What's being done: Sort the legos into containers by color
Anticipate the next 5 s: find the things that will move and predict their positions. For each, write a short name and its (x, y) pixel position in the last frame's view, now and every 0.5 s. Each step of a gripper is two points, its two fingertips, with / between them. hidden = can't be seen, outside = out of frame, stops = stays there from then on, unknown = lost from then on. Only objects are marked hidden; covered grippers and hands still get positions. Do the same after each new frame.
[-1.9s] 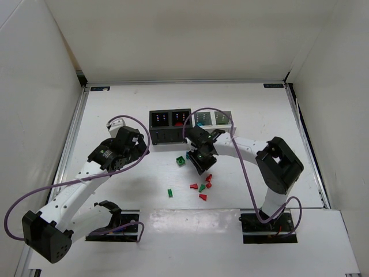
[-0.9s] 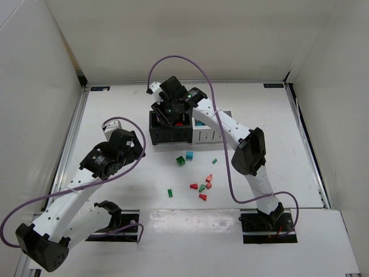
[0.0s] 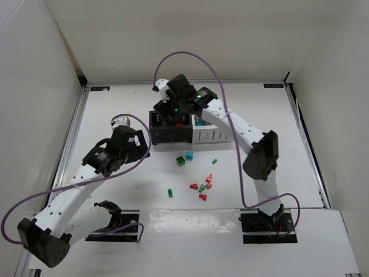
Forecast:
light blue lego: (189, 155) hidden hidden hidden hidden hidden (199, 123) hidden (199, 123) stops
robot's left gripper: (128, 155)/(147, 151) (165, 151)/(182, 157) (180, 147)/(194, 154) (184, 149)/(195, 154) (185, 152)/(193, 156) (186, 151)/(193, 154) (198, 109)/(206, 112) (194, 116)/(209, 123) (178, 117)/(196, 123) (126, 159)/(146, 154) (122, 162)/(142, 156)
robot's right gripper: (164, 123)/(175, 113) (215, 122)/(231, 117) (220, 123)/(235, 120) (222, 123)/(238, 119) (221, 124)/(237, 121) (222, 123)/(238, 120) (235, 122)/(253, 121) (235, 121)/(253, 121) (209, 139)/(225, 132) (180, 164)/(192, 152) (176, 167)/(186, 155)

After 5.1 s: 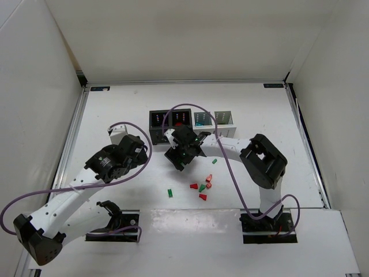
green rectangular lego: (170, 193) (170, 193) (170, 193) (170, 193) (170, 193) (170, 193) (170, 193) (170, 193) hidden hidden (221, 122)
robot's left gripper: (122, 162)/(142, 156) (119, 163)/(139, 156) (127, 159)/(147, 155) (140, 168)/(160, 166) (154, 178)/(172, 181) (162, 191)/(176, 195) (166, 193)/(175, 196) (169, 192)/(172, 193) (190, 134)/(194, 135) (221, 112)/(224, 114) (219, 110)/(233, 116)
robot's right gripper: (177, 167)/(186, 156) (179, 163)/(182, 159) (205, 121)/(211, 118) (219, 119)/(230, 117) (219, 120)/(236, 116) (227, 120)/(244, 118) (229, 123)/(246, 121) (230, 123)/(248, 121) (249, 127)/(266, 132) (259, 127)/(275, 134) (254, 128)/(270, 135)

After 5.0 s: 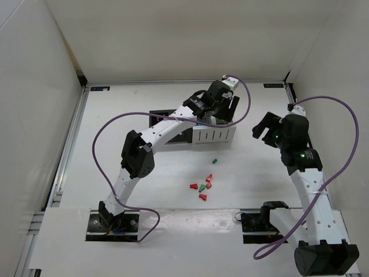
robot's left gripper: (219, 110)/(233, 116) (180, 119)/(199, 124) (145, 147)/(165, 146) (141, 147)/(162, 146) (138, 149)/(160, 147) (140, 148)/(161, 147) (139, 148)/(160, 147) (138, 148)/(159, 147) (137, 148)/(158, 146) stops
robot's right gripper: (254, 128)/(270, 135) (219, 147)/(235, 146) (210, 157)/(220, 155) (211, 158)/(218, 156) (212, 159)/(217, 158) (213, 163)/(216, 162) (214, 163)/(214, 163) (214, 158)/(214, 158) (211, 162)/(215, 161) stops

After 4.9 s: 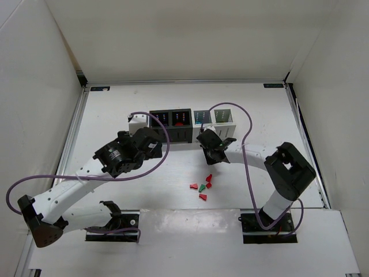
robot's left gripper: (135, 148)/(156, 147) (144, 148)/(165, 150) (168, 157)/(186, 165) (184, 166)/(199, 176) (195, 177)/(205, 189) (201, 182)/(208, 192) (199, 184)/(204, 190) (200, 184)/(203, 187) (202, 139)/(206, 142) (223, 109)/(226, 111) (220, 107)/(231, 116)
robot's right gripper: (211, 160)/(212, 160) (219, 120)/(220, 120) (221, 113)/(225, 113) (227, 116)/(235, 116) (234, 125)/(243, 126) (236, 126)/(244, 126) (236, 126)/(245, 126) (237, 125)/(246, 126) (258, 126)/(266, 129) (260, 126)/(268, 129) (257, 127)/(265, 129)

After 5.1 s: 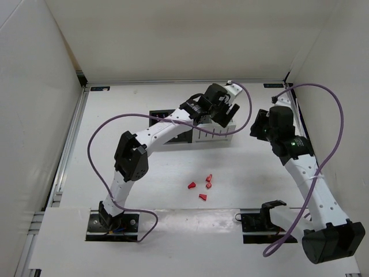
red sloped lego: (209, 178) (209, 178) (209, 178) (209, 178) hidden hidden hidden hidden hidden hidden (180, 123)
robot's left gripper: (215, 109)/(228, 119) (166, 138)/(185, 145) (157, 159)/(176, 165) (156, 158)/(175, 166) (156, 158)/(176, 165) (154, 158)/(174, 165) (152, 158)/(171, 164) (150, 157)/(169, 162) (138, 159)/(158, 160) (140, 160)/(160, 162) (164, 168)/(180, 177)
robot's right gripper: (252, 127)/(261, 129) (210, 159)/(221, 155) (203, 181)/(214, 175) (205, 181)/(212, 177) (206, 179)/(209, 177) (202, 150)/(205, 148) (201, 115)/(204, 114) (196, 120)/(199, 119) (181, 120)/(184, 119) (178, 124)/(185, 120) (210, 132)/(220, 129)

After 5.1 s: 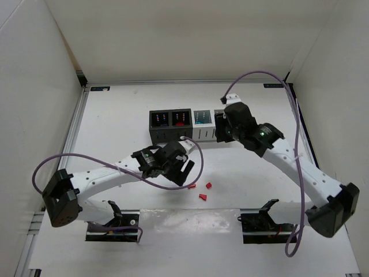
red sloped lego: (191, 185) hidden hidden hidden hidden hidden hidden (182, 124) stops
robot's left gripper: (170, 169)/(184, 179) (185, 178)/(194, 189) (191, 181)/(195, 188) (191, 183)/(193, 186) (182, 134)/(186, 137) (181, 111)/(185, 114) (177, 112)/(188, 119) (161, 126)/(178, 133) (150, 163)/(169, 169) (148, 165)/(167, 170) (146, 164)/(165, 169)
robot's right gripper: (216, 133)/(225, 131) (226, 141)/(236, 140) (230, 142)/(240, 141) (234, 144)/(243, 144) (235, 145)/(245, 144) (238, 143)/(248, 143) (230, 148)/(241, 147) (210, 172)/(220, 167) (202, 186)/(210, 182) (205, 188)/(209, 187) (200, 174)/(203, 173)

